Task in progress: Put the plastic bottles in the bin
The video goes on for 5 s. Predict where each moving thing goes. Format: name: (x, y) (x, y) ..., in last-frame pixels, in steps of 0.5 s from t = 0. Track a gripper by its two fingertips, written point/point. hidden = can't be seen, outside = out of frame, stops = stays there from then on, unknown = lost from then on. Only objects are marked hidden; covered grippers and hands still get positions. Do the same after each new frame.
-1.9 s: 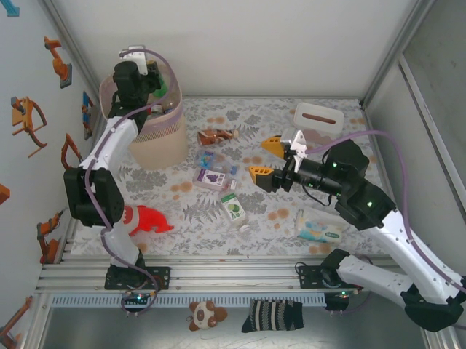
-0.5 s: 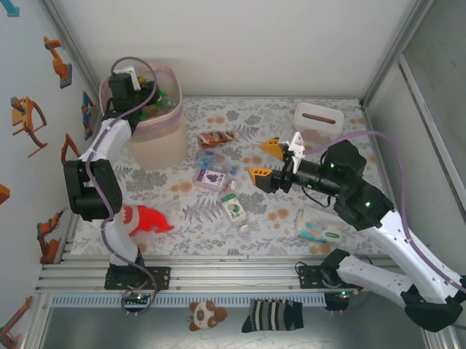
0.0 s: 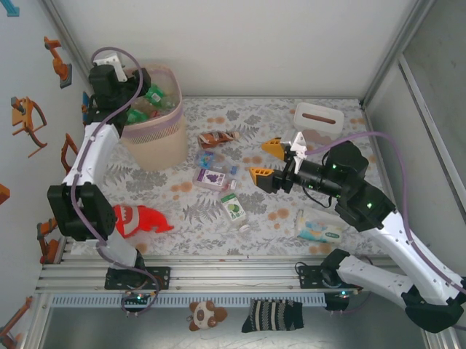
brown coffee bottle: (216, 137) (216, 137) (216, 137) (216, 137) (216, 137) (216, 137) (216, 138) (217, 140) (220, 129) (225, 129) (233, 140)
robot's left gripper: (128, 77)/(145, 73) (131, 84)/(147, 81) (142, 105)/(158, 103) (147, 123)/(163, 122) (148, 130)/(164, 129) (150, 134)/(166, 133) (151, 137)/(166, 137) (148, 138)/(164, 138) (143, 140)/(160, 139) (148, 136)/(164, 137) (174, 133)/(188, 143)
robot's right gripper: (250, 169)/(262, 148) (245, 152)/(260, 137) (235, 124)/(254, 128) (239, 117)/(250, 131) (235, 126)/(241, 141) (232, 130)/(236, 145) (230, 133)/(233, 143) (231, 135)/(233, 143) (236, 120)/(238, 127) (234, 98)/(239, 101) (233, 107)/(238, 103)

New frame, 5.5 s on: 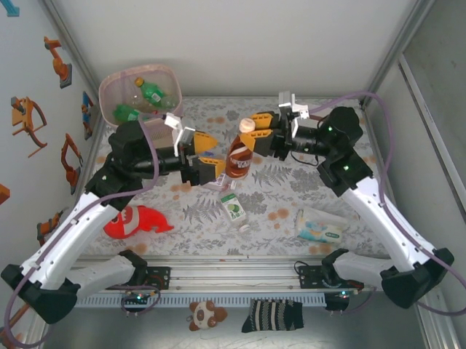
brown coffee bottle: (241, 151) (244, 162) (245, 163) (245, 161) (231, 136) (186, 95) (147, 75) (131, 87) (128, 100) (127, 106) (137, 106)
robot's left gripper: (217, 143)/(224, 165) (245, 154)/(242, 180) (248, 161)/(246, 179) (248, 160)/(247, 177) (233, 140)/(239, 154) (179, 97)/(194, 105) (136, 74)/(153, 79) (122, 88)/(137, 93) (114, 106)/(133, 110) (112, 99)/(136, 102) (124, 102)/(135, 103)
robot's right gripper: (242, 135)/(243, 126) (246, 147)/(246, 136) (247, 147)/(247, 136) (249, 150)/(251, 132) (264, 154)/(270, 132) (264, 154)/(271, 133) (265, 155)/(272, 134) (268, 161)/(275, 140) stops

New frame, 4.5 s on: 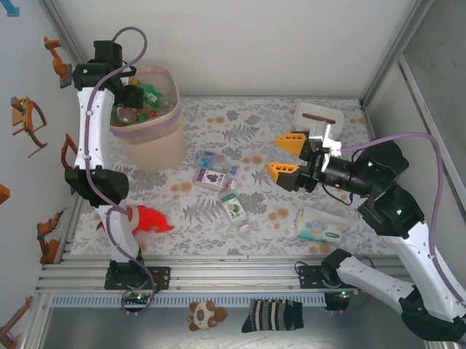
brown coffee bottle: (127, 106) (137, 106) (147, 105) (144, 104) stops
clear bottle with lime label: (234, 210) (234, 210) (234, 210) (234, 210) (234, 210) (234, 210) (234, 210) (234, 210) (234, 206) (236, 196) (235, 182)
robot's left gripper: (112, 99)/(136, 102) (123, 102)/(135, 103) (143, 113)/(152, 114) (138, 99)/(148, 99) (146, 117)/(156, 117) (156, 135)/(166, 134) (157, 146)/(166, 144) (157, 147)/(166, 146) (156, 147)/(166, 146) (157, 148)/(168, 146) (184, 152)/(196, 153)
robot's right gripper: (268, 165)/(275, 143) (268, 165)/(275, 144) (267, 165)/(274, 144) (263, 160)/(271, 143) (249, 166)/(258, 154) (229, 187)/(241, 179) (223, 212)/(239, 204) (224, 221)/(247, 208) (230, 223)/(246, 215) (232, 210)/(248, 202) (237, 198)/(251, 184)

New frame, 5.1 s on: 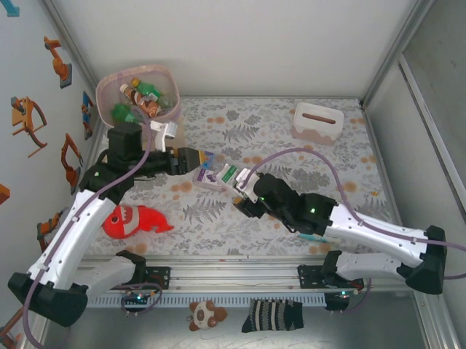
clear bottle with lime label: (234, 180) (233, 181) (233, 180) (211, 144) (160, 85) (158, 89) (157, 92) (155, 98) stops
robot's left gripper: (193, 155)/(204, 157) (222, 169)/(229, 175) (224, 171)/(229, 175) (190, 137)/(200, 141) (142, 82)/(156, 84) (132, 85)/(145, 85) (146, 91)/(158, 90) (146, 103)/(165, 101) (133, 90)/(146, 90) (151, 105)/(158, 104) (149, 102)/(157, 101)
robot's right gripper: (238, 198)/(251, 182) (240, 199)/(250, 181) (241, 198)/(252, 177) (249, 192)/(268, 165) (257, 188)/(278, 161) (259, 187)/(280, 161) (262, 186)/(284, 161) (263, 186)/(285, 161) (261, 187)/(282, 162) (260, 187)/(281, 162) (253, 188)/(273, 164)

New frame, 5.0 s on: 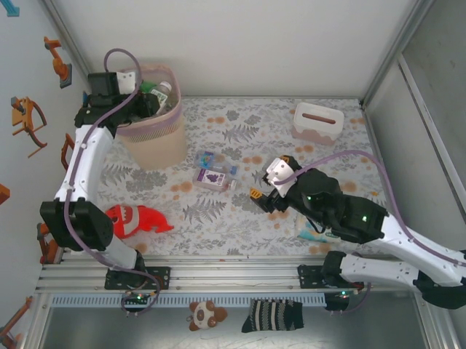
clear bottle with lime label: (157, 100) (154, 103) (151, 106) stops
clear bottle with grape label: (213, 180) (213, 180) (213, 180) (213, 180) (213, 180) (213, 180) (213, 173) (213, 151) (217, 135) (221, 121) (225, 110)
robot's left gripper: (150, 103)/(157, 102) (146, 108)/(154, 108) (151, 139)/(160, 139) (152, 156)/(161, 155) (149, 160)/(158, 160) (146, 164)/(156, 163) (136, 164)/(149, 162) (152, 151)/(164, 149) (186, 135)/(200, 137) (218, 124)/(233, 128) (228, 116)/(240, 121)
robot's right gripper: (253, 188)/(273, 164) (245, 182)/(265, 161) (239, 186)/(248, 169) (232, 191)/(237, 174) (227, 191)/(231, 176) (227, 191)/(230, 180) (227, 182)/(230, 173) (228, 168)/(232, 158) (228, 145)/(234, 136) (229, 139)/(236, 130) (234, 140)/(241, 131)

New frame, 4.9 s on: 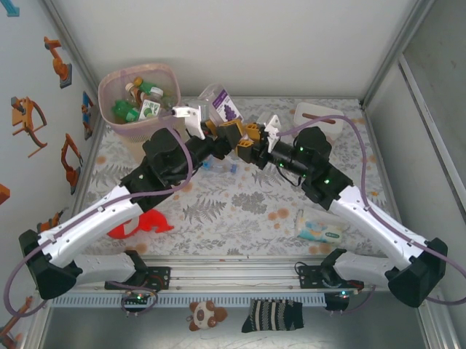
clear bottle with grape label: (225, 110) (227, 110) (220, 107) (183, 104) (146, 102) (117, 101) (119, 106) (119, 111) stops
robot's left gripper: (226, 117)/(240, 122) (230, 116)/(240, 120) (221, 111)/(231, 115) (164, 89)/(177, 92) (125, 94)/(139, 95) (113, 99)/(125, 99) (116, 108)/(126, 106) (108, 104)/(127, 101) (107, 95)/(117, 93) (117, 95)/(121, 94) (120, 96)/(125, 95)
robot's right gripper: (233, 140)/(240, 131) (235, 139)/(242, 130) (238, 145)/(250, 129) (240, 152)/(252, 136) (241, 152)/(253, 136) (241, 153)/(253, 137) (244, 153)/(257, 137) (246, 154)/(259, 137) (247, 154)/(259, 138) (251, 153)/(264, 137) (251, 152)/(265, 137)

